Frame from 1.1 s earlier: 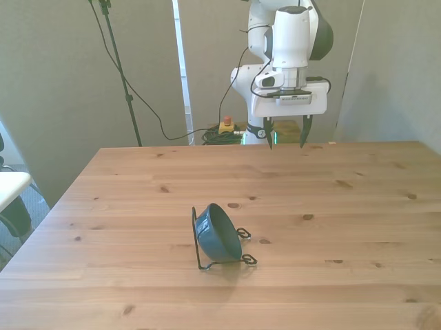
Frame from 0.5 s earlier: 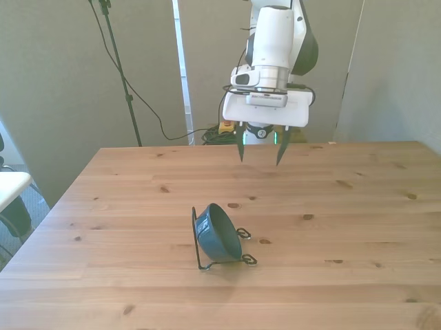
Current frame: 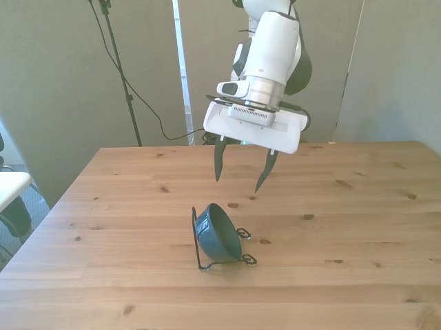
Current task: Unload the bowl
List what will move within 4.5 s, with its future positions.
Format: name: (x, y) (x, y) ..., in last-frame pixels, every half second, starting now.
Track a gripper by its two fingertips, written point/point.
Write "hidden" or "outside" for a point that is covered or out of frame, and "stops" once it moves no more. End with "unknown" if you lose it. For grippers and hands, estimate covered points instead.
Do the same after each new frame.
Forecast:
blue bowl: (218, 233) (218, 233) (218, 233) (218, 233) (218, 233) (218, 233) (249, 223) (280, 205) (299, 185) (295, 188)
gripper: (219, 179)/(254, 190) (198, 196)/(231, 214) (194, 199)/(225, 219) (194, 205)/(224, 224) (205, 207)/(219, 217) (206, 208)/(209, 210) (216, 201)/(216, 201) (285, 184)/(285, 184) (284, 177)/(284, 177) (271, 187)/(271, 187)

